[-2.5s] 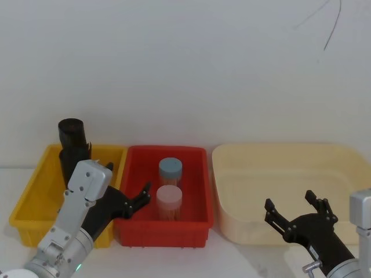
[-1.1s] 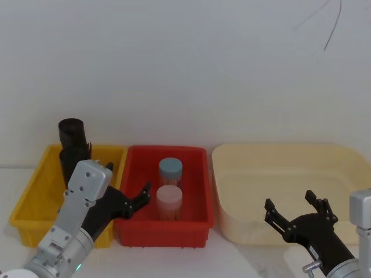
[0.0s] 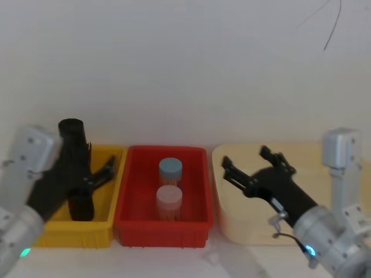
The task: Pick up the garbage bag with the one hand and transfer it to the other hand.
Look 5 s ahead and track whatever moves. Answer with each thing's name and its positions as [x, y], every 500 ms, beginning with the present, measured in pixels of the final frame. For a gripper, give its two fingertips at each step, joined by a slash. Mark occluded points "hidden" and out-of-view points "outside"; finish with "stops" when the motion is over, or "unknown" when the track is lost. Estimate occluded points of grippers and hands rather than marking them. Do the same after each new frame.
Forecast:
robot's left gripper: [72, 137]/[114, 159] [11, 144]/[55, 164] [9, 141]/[50, 159] [31, 137]/[68, 152] [55, 140]/[88, 154] [63, 150]/[96, 164] [66, 148]/[99, 162] [69, 148]/[101, 161] stops
robot's right gripper: [223, 159]/[260, 148] [172, 152]/[208, 135] [154, 161]/[190, 141] [149, 170]/[184, 149] [150, 172]/[184, 152] [159, 175]/[192, 157] [169, 176]/[202, 159] [168, 179]/[199, 161] [150, 184]/[180, 164] [147, 190]/[175, 169] [151, 199]/[178, 177]

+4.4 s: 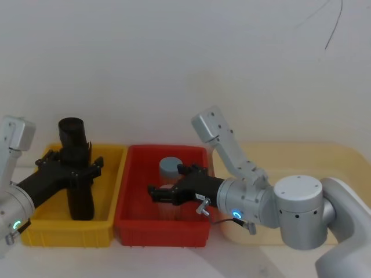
black garbage bag roll: [78, 184] [78, 184] [78, 184] [78, 184] [78, 184] [77, 169] [83, 130] [118, 86] [177, 73] [233, 67] [272, 81]
pink-lidded toothpick jar: [169, 203] [169, 203] [169, 203] [168, 203] [168, 203] [168, 193] [178, 159] [212, 120] [268, 118] [308, 130] [284, 185]
robot's left gripper: [71, 148]/[103, 161] [71, 148]/[103, 160] [71, 148]/[103, 160] [75, 149]/[99, 158] [78, 150]/[96, 157] [76, 139]/[94, 147] [80, 93]/[98, 102] [118, 42]/[137, 52] [177, 20]/[194, 32] [244, 30]/[259, 41] [280, 43]/[294, 53]
robot's right gripper: [147, 189]/[175, 168] [151, 197]/[178, 175] [152, 203]/[178, 181] [154, 201]/[173, 186] [155, 201]/[172, 187] [154, 194]/[171, 180] [161, 153]/[180, 138] [199, 106]/[220, 92] [263, 90]/[288, 78] [303, 112]/[327, 102] [304, 126]/[341, 111]

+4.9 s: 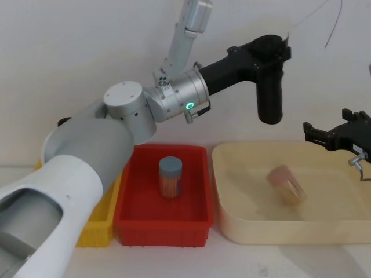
black garbage bag roll: [270, 79] [281, 85] [282, 86] [284, 87] [281, 89] [278, 90] [277, 90] [279, 89] [309, 79] [312, 142] [298, 182]
pink-lidded toothpick jar: [287, 185] [271, 184] [271, 184] [271, 184] [271, 184] [271, 184] [271, 185] [271, 185] [271, 185] [271, 185] [268, 188]
robot's left gripper: [277, 42]/[291, 51] [289, 47]/[303, 57] [292, 49]/[306, 59] [293, 50]/[307, 59] [293, 50]/[307, 59] [293, 50]/[307, 59] [293, 50]/[307, 59] [289, 47]/[312, 63] stops
robot's right gripper: [304, 125]/[340, 111] [295, 117]/[332, 101] [277, 108]/[313, 91] [262, 108]/[297, 91] [250, 103]/[284, 85] [253, 97]/[274, 86] [254, 96]/[271, 87] [258, 94]/[275, 85] [288, 84]/[307, 76] [307, 78]/[340, 65] [312, 77]/[353, 62]

